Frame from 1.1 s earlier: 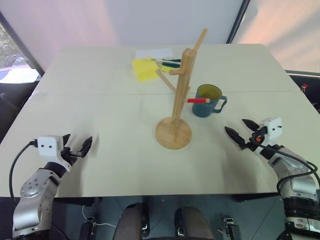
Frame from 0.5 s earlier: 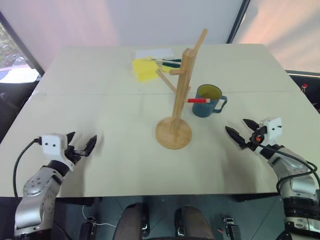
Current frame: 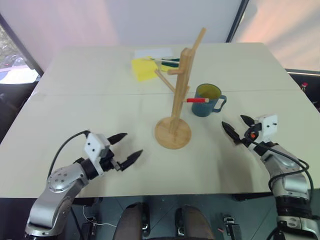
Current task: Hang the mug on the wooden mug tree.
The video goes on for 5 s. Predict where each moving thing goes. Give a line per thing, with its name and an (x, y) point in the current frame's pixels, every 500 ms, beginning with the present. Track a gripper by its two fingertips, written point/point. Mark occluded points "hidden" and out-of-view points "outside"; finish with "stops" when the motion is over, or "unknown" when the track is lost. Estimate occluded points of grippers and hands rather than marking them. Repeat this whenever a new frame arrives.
teal mug with yellow interior: (209, 101) (209, 101) (209, 101) (205, 98) (203, 97) (206, 100) (232, 113) (217, 123) (205, 124) (198, 124) (190, 121)
left gripper: (127, 134)/(143, 149) (148, 137)/(161, 158) (150, 136)/(163, 158) (150, 135)/(163, 158) (150, 134)/(164, 157) (150, 134)/(163, 157) (145, 127)/(158, 148) (141, 124)/(153, 144) (141, 121)/(152, 142) (146, 123)/(158, 145) (148, 118)/(159, 143)
right gripper: (222, 121)/(240, 115) (215, 111)/(234, 106) (213, 107)/(233, 104) (210, 106)/(230, 103) (211, 103)/(223, 101) (215, 102)/(218, 101) (245, 113)/(248, 108) (232, 117)/(234, 109) (221, 114)/(222, 106) (214, 111)/(214, 104) (202, 110)/(206, 98)

